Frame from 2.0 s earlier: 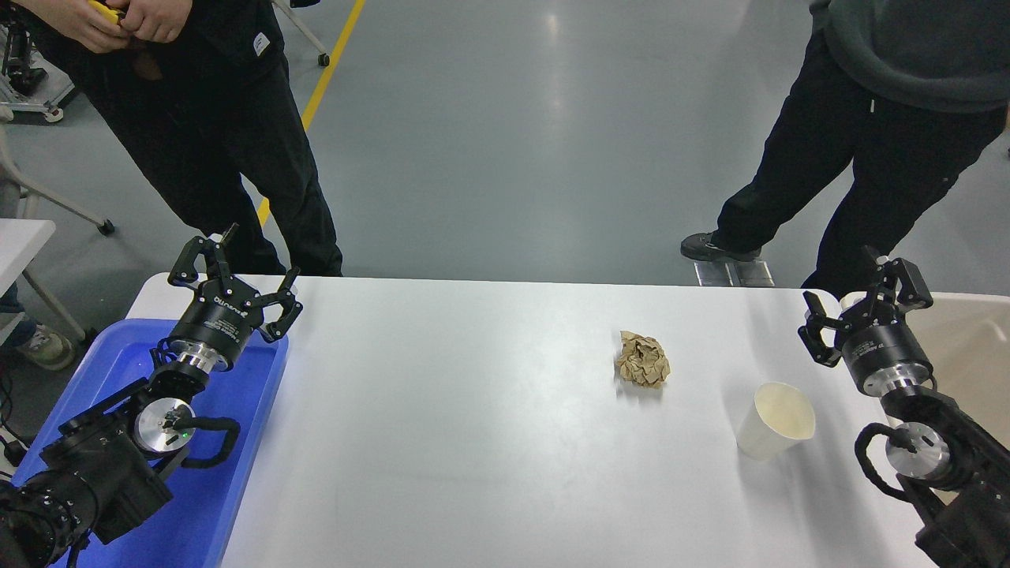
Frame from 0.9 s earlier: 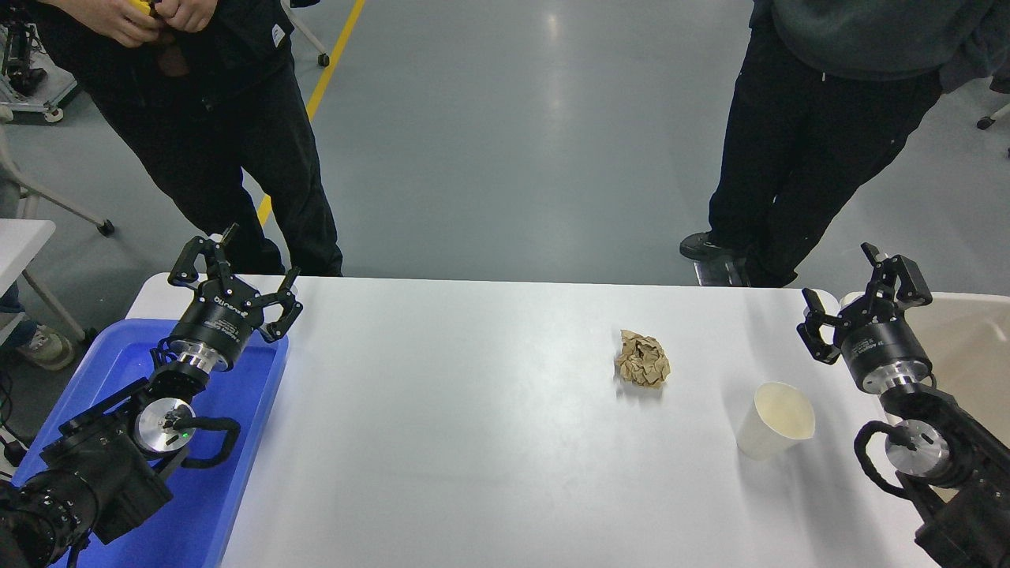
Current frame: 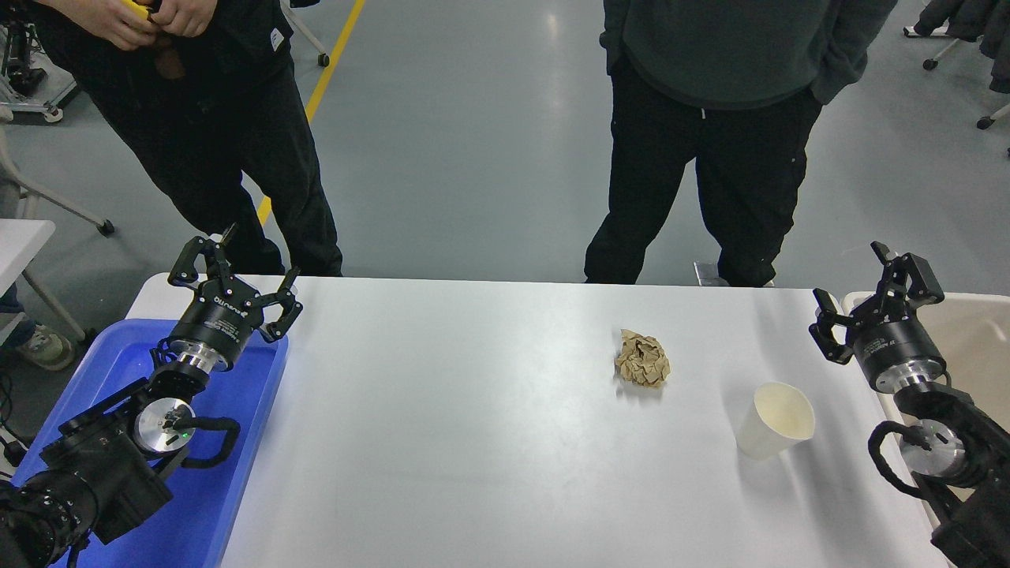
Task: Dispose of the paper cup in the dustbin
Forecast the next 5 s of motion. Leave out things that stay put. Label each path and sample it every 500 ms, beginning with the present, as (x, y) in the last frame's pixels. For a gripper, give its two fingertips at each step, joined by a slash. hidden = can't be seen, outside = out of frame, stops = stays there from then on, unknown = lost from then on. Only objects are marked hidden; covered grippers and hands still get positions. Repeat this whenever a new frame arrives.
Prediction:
white paper cup: (775, 421) (775, 421) (775, 421) (775, 421) (775, 421) (775, 421) (775, 421) (775, 421) (779, 421) (792, 417) (792, 409)
robot's right gripper: (879, 240)/(824, 282) (887, 230)/(831, 273) (879, 214)/(842, 266) (829, 253)/(852, 297) (818, 320)/(869, 338) (786, 371)/(838, 371) (779, 408)/(829, 403) (770, 415)/(815, 410) (793, 416)/(793, 416) (796, 419)/(796, 419) (797, 409)/(797, 409)

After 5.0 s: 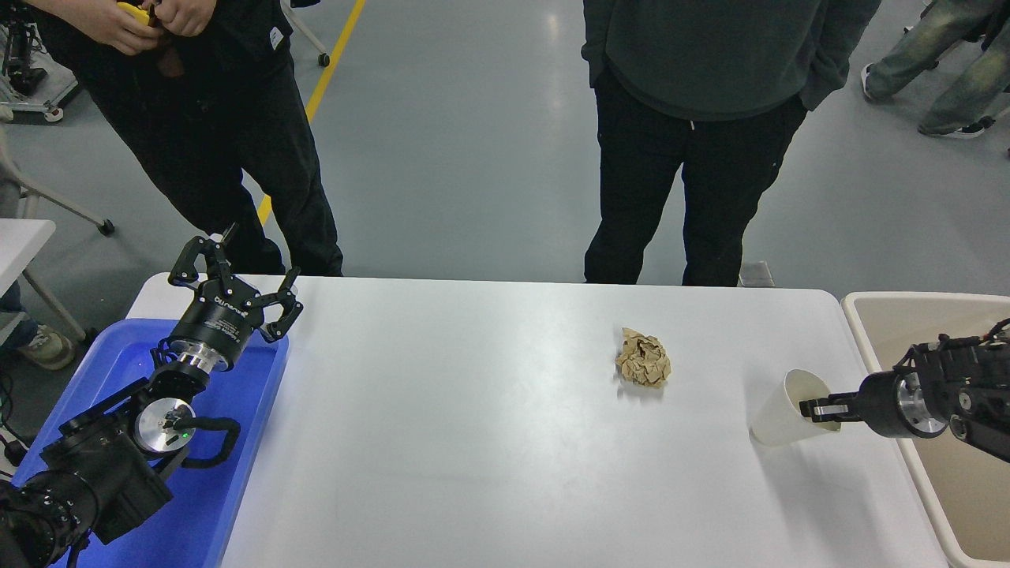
white paper cup: (792, 409) (845, 351) (892, 304) (917, 293) hidden hidden hidden (1000, 409) (996, 410) hidden hidden
robot's right gripper: (798, 408)/(798, 408) (843, 359)/(843, 359) (892, 308)/(892, 308) (943, 295)/(943, 295) outside outside outside outside outside outside outside

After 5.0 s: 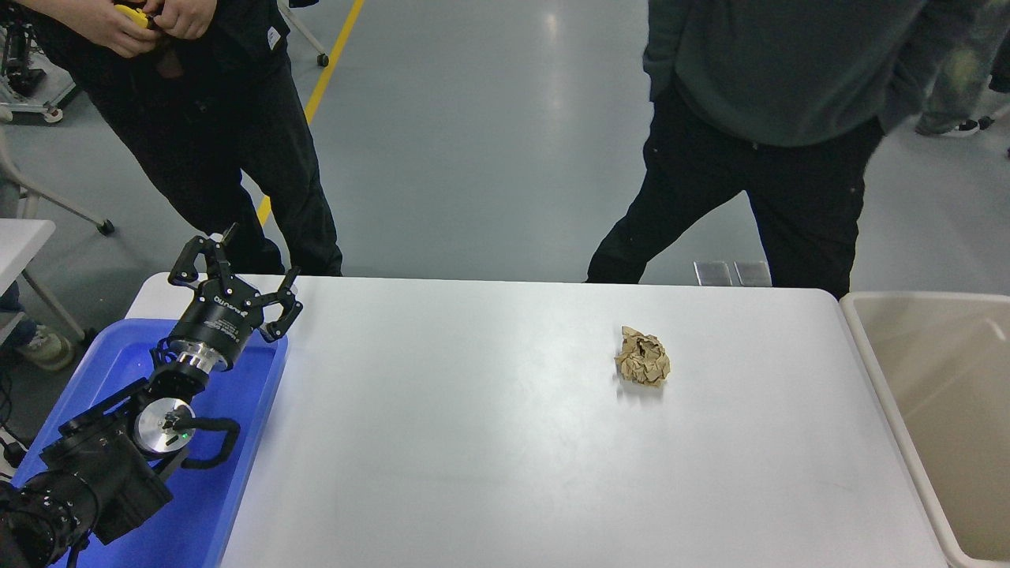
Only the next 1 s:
robot's right gripper: outside (944, 174)/(916, 234) (887, 145)/(842, 202)

